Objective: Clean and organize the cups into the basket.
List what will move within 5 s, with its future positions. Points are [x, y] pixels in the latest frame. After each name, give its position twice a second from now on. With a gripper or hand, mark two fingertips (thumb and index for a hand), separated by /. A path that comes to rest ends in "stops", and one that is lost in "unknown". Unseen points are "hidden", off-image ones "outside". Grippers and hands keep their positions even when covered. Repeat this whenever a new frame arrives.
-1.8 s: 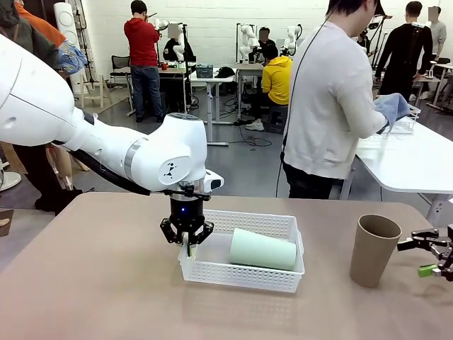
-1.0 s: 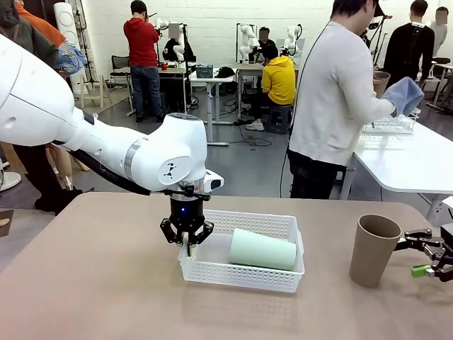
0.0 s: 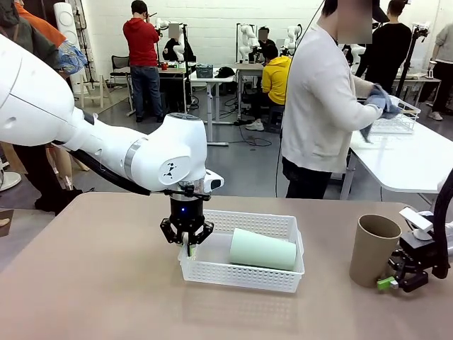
brown cup: [374, 250] [368, 250] [364, 245] [362, 221] [358, 201] [355, 181] [338, 175] [301, 190] [264, 206] [261, 219] [260, 230]
blue cloth: [379, 108] [383, 109] [379, 108] [384, 105] [387, 105] [390, 106] [391, 109] [390, 117] [389, 124] [378, 133] [378, 131]
hand on the left: [378, 89]/[383, 95] [380, 94]/[386, 98] [376, 93]/[382, 98] [376, 92]/[383, 95] [381, 89]/[391, 90] [386, 87]/[399, 85] [389, 85]/[403, 81] outside outside outside outside
robot's right gripper: [354, 259]/[374, 284] [340, 264]/[354, 281] [339, 262]/[353, 279] [340, 223]/[349, 239] [349, 180]/[355, 196] [347, 188]/[353, 204] [295, 187]/[299, 207] [282, 219]/[283, 236] [280, 217]/[279, 232] [277, 228]/[277, 242] [276, 229]/[276, 244]

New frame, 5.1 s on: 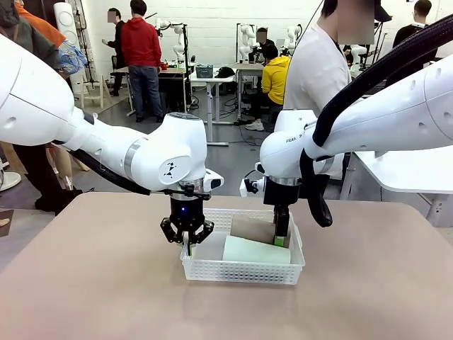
brown cup: hidden hidden hidden hidden [396, 98] [389, 119] [391, 119] [386, 152] [379, 195] [372, 238] [370, 246]
blue cloth: [379, 130] [389, 129] [398, 127] hidden [389, 123] [374, 133] [407, 145] [415, 151] [414, 154] [414, 158] [415, 160]
hand on the left: outside outside [403, 98]/[415, 98] outside [386, 99]/[394, 102] [389, 114]/[399, 121] [384, 118]/[393, 122] [391, 124]/[401, 126] [401, 131]/[414, 132] [412, 137]/[426, 138] [394, 145]/[408, 144]
hand on the right: outside outside [394, 116]/[403, 117] outside [389, 118]/[397, 120] [381, 131]/[385, 139] [410, 142]/[415, 149] [401, 171]/[405, 184] [380, 206]/[380, 225] [359, 240]/[356, 266] [374, 212]/[374, 231]
robot's right gripper: [276, 228]/[276, 245] [273, 224]/[273, 240] [284, 180]/[285, 197] [365, 163]/[375, 184] [430, 174]/outside [435, 170]/outside [431, 176]/[450, 193] [431, 175]/[451, 192] [431, 175]/[451, 192] [431, 175]/[452, 192] [430, 190]/[450, 206]

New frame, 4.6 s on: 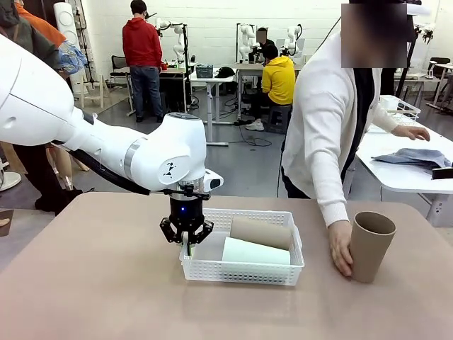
blue cloth: [413, 159] [415, 160] [417, 162] [399, 143] [396, 126] [409, 149] [403, 153] [399, 152] [397, 152] [396, 144] [396, 150]
hand on the left: [414, 139]/[429, 139] [389, 147]/[403, 146] [365, 155]/[377, 153] [370, 116]/[378, 112] [404, 89]/[409, 85] [398, 114]/[402, 110] [376, 133]/[380, 131] [369, 138]/[373, 137] [366, 141]/[369, 139] outside outside
hand on the right: [355, 247]/[351, 274] [379, 203]/[379, 220] [404, 158]/[408, 165] [412, 124]/[417, 130] [443, 105]/[444, 112] [431, 139]/[433, 146] [407, 157]/[411, 163] [396, 149]/[401, 154] [389, 140]/[396, 143] [420, 132]/[417, 137] [417, 148]/[421, 152]
robot's right gripper: [431, 175]/[451, 192] [433, 195]/outside [438, 215]/outside [417, 230]/[438, 251] [404, 237]/[423, 257] [383, 245]/[403, 266] [370, 256]/[392, 277] [362, 257]/[384, 279] [355, 255]/[376, 278] [343, 254]/[365, 277] [341, 264]/[346, 270]

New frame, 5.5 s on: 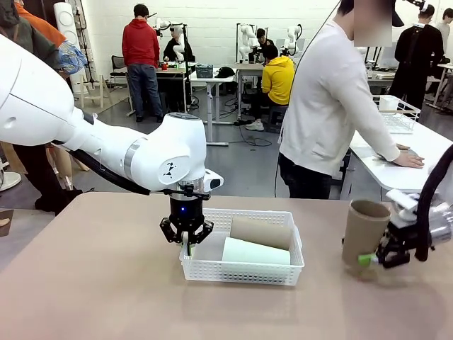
brown cup: [365, 235] [382, 169] [379, 140] [343, 168] [308, 195] [285, 214] [280, 220] [273, 224] [267, 227] [263, 229] [263, 229]
hand on the left: [400, 149]/[410, 148] [380, 143]/[389, 142] [368, 140]/[377, 138] outside outside outside outside outside [369, 140]/[379, 138] stops
hand on the right: [415, 157]/[424, 161] [409, 167]/[420, 173] [406, 174]/[417, 180] stops
robot's right gripper: [340, 244]/[355, 262] [368, 157]/[374, 167] [369, 150]/[374, 159] [367, 152]/[373, 162] [305, 191]/[310, 205] [291, 230]/[295, 243] [291, 229]/[292, 243] [275, 230]/[276, 243] [276, 233]/[277, 247] [278, 231]/[278, 247] [276, 203]/[277, 217]

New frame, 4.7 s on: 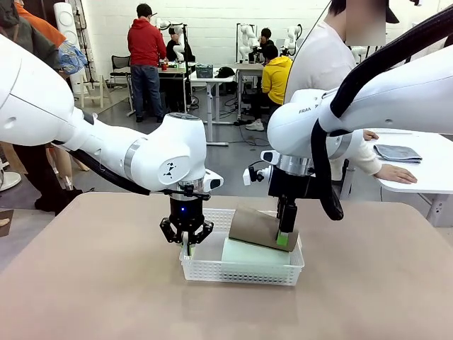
white plastic basket: [242, 246] [242, 246] [242, 246] [242, 246] [242, 246] [242, 246] [242, 246] [242, 246] [242, 246] [234, 247] [220, 248]
mint green cup: [255, 256] [255, 256] [254, 256] [254, 256] [254, 256] [254, 256] [254, 256] [254, 256] [254, 256] [246, 258] [232, 260]
brown cup: [260, 234] [260, 234] [260, 234] [260, 234] [260, 234] [260, 234] [260, 234] [260, 234] [260, 234] [253, 235] [242, 237]
brown cup: [263, 229] [263, 229] [263, 229] [263, 229] [263, 229] [263, 229] [263, 229] [263, 229] [263, 229] [256, 229] [245, 230]
robot's right gripper: [278, 226]/[278, 241] [284, 178]/[289, 191] [371, 155]/[391, 170] [403, 177]/[421, 194] [402, 178]/[420, 195] [402, 177]/[420, 194] [402, 177]/[420, 194] outside outside outside outside

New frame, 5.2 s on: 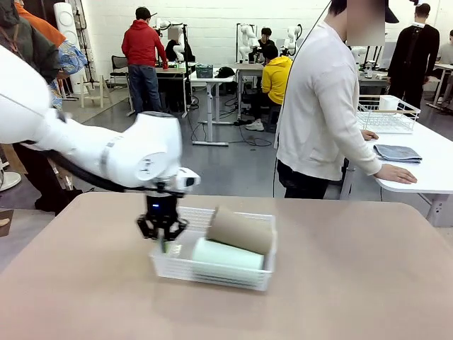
white plastic basket: [214, 248] [144, 246] [130, 227] [123, 225] [118, 225] stops
mint green cup: [226, 261] [151, 259] [142, 238] [136, 236] [131, 235] stops
brown cup: [237, 238] [168, 237] [155, 217] hidden hidden hidden hidden hidden hidden hidden hidden
brown cup: [240, 231] [171, 231] [157, 211] [150, 209] [143, 208] stops
robot's left gripper: [168, 251]/[166, 250] [92, 245]/[90, 245] [78, 232]/[76, 232] [66, 235]/[64, 235] [83, 228]/[51, 227] [85, 223]/[54, 222] [87, 224]/[51, 223] [95, 197]/[57, 194] [88, 199]/[46, 195] stops

